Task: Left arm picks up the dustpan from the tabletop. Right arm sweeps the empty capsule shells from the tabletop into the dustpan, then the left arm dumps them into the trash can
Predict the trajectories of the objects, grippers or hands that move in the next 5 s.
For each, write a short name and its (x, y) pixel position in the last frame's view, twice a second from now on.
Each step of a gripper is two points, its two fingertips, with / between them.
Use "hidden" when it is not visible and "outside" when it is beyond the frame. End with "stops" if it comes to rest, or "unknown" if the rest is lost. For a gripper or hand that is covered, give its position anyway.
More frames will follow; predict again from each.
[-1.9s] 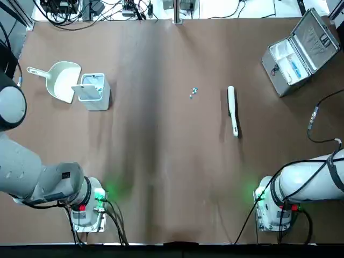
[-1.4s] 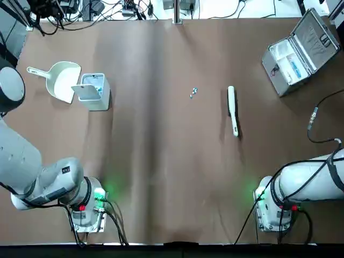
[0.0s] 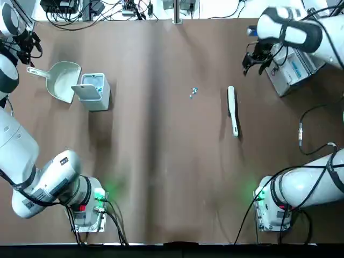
pale green dustpan: (60, 81) (60, 81) (60, 81) (60, 81) (60, 81) (60, 81) (59, 81) (59, 83) (56, 78) (51, 63) (53, 47)
left gripper: (32, 66)/(41, 51) (31, 77)/(39, 62) (32, 81)/(40, 65) (32, 83)/(40, 68) (34, 82)/(40, 69) (36, 82)/(41, 70) (37, 81)/(41, 72) (38, 79)/(41, 74) (35, 73)/(36, 68) (28, 58)/(30, 53) (28, 40)/(31, 35)
right gripper: (245, 75)/(260, 74) (232, 95)/(248, 94) (228, 114)/(244, 112) (225, 119)/(241, 117) (227, 122)/(241, 120) (228, 125)/(240, 123) (229, 127)/(240, 125) stops

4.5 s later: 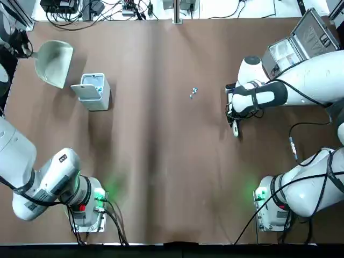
pale green dustpan: (51, 62) (55, 46) (84, 31) (114, 31) (136, 41) (150, 54) (161, 67) (169, 80) (173, 87) (174, 90) (174, 89)
white hand brush with black bristles: (233, 110) (233, 110) (232, 110) (230, 110) (230, 106) (230, 93) (228, 78) (222, 73) (212, 80) (211, 84) (209, 87)
left gripper: (28, 57)/(30, 52) (30, 39)/(33, 34) (58, 25)/(61, 20) (89, 26)/(91, 20) (112, 36)/(114, 30) (127, 48)/(129, 43) (139, 61)/(141, 56) (149, 74)/(150, 69) (153, 81)/(155, 76) (155, 84)/(157, 80) (156, 84)/(157, 80)
right gripper: (231, 127)/(238, 125) (231, 126)/(238, 125) (232, 126)/(238, 125) (232, 126)/(238, 124) (231, 122)/(238, 120) (231, 108)/(238, 106) (228, 93)/(234, 91) (221, 88)/(227, 86) (210, 93)/(216, 92) (208, 97)/(214, 96) (206, 100)/(212, 99)

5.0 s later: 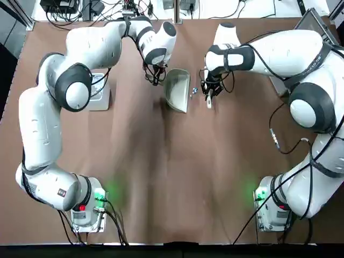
pale green dustpan: (174, 89) (174, 89) (174, 89) (174, 89) (174, 89) (174, 89) (174, 88) (173, 86) (173, 83) (173, 80) (172, 76)
white hand brush with black bristles: (209, 87) (202, 92) (196, 97) (192, 98) (188, 99) (183, 101) (181, 98) (181, 93) (180, 89) (178, 85) (178, 83)
left gripper: (156, 84)/(157, 80) (156, 84)/(157, 80) (156, 84)/(157, 80) (156, 84)/(157, 80) (156, 84)/(157, 80) (156, 84)/(157, 80) (156, 84)/(157, 80) (155, 82)/(157, 78) (154, 80)/(156, 76) (154, 77)/(156, 73) (153, 74)/(154, 70)
right gripper: (206, 100)/(212, 99) (200, 106)/(206, 105) (194, 112)/(200, 111) (189, 112)/(195, 112) (183, 113)/(189, 113) (176, 114)/(182, 114) (174, 112)/(180, 113) (173, 107)/(179, 108) (172, 103)/(178, 104) (170, 99)/(176, 100) (171, 97)/(177, 98)

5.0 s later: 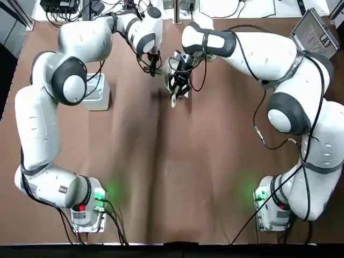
pale green dustpan: (172, 76) (170, 68) (165, 57) (153, 50) (137, 39) (122, 28) (104, 26) (86, 29) (81, 31) (77, 33) (75, 32)
white hand brush with black bristles: (178, 83) (179, 72) (181, 64) (194, 45) (219, 29) (238, 43) (245, 69) (248, 99) (243, 102) (238, 104) (237, 104)
blue and white capsule shells: hidden (165, 76) (158, 66) (147, 59) (132, 49) (117, 40) (100, 39) (83, 42) (78, 44) (74, 46) (73, 45)
left gripper: (153, 74)/(154, 70) (151, 68)/(152, 63) (143, 59)/(144, 53) (131, 51)/(133, 45) (115, 39)/(117, 34) (100, 30)/(102, 25) (83, 27)/(85, 22) (64, 27)/(67, 22) (60, 30)/(62, 24) (56, 32)/(58, 27) (54, 32)/(56, 26)
right gripper: (171, 97)/(177, 98) (173, 87)/(179, 88) (174, 79)/(181, 80) (187, 61)/(193, 62) (213, 44)/(220, 44) (235, 57)/(242, 55) (246, 82)/(253, 80) (249, 112)/(256, 109) (243, 116)/(250, 114) (237, 119)/(244, 116) (237, 119)/(244, 117)

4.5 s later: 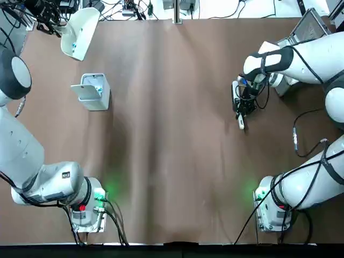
pale green dustpan: (76, 33) (75, 32) (73, 31) (72, 32) (73, 38) (75, 46) (78, 52) (78, 56) (79, 55) (80, 54) (79, 50)
blue and white capsule shells: (74, 46) (73, 45) (71, 43) (71, 45) (72, 53) (75, 62) (76, 69) hidden (99, 89) stops
left gripper: (56, 32)/(58, 27) (54, 32)/(56, 26) (52, 31)/(54, 25) (50, 32)/(52, 26) (50, 35)/(52, 29) (52, 38)/(54, 32) (54, 39)/(57, 33) (55, 37)/(59, 33) (56, 35)/(60, 31) (57, 35)/(61, 30) (56, 31)/(60, 26)
right gripper: (237, 119)/(244, 117) (237, 119)/(244, 117) (237, 119)/(244, 117) (236, 119)/(244, 117) (236, 120)/(244, 118) (235, 119)/(245, 118) (234, 108)/(248, 111) (241, 73)/(256, 78) (264, 27)/(282, 30) (275, 13)/(293, 15) outside

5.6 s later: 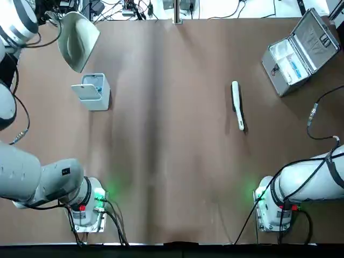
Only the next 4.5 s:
pale green dustpan: (75, 39) (68, 32) (64, 33) (64, 41) (65, 52) (66, 56) (64, 63) (63, 70) (61, 77) (62, 78)
left gripper: (50, 21)/(54, 16) (43, 19)/(46, 13) (40, 24)/(42, 19) (42, 36)/(44, 31) (43, 46)/(45, 41) (44, 50)/(46, 45) (42, 57)/(44, 52) (41, 64)/(43, 59) (40, 71)/(42, 66) (40, 73)/(43, 65)

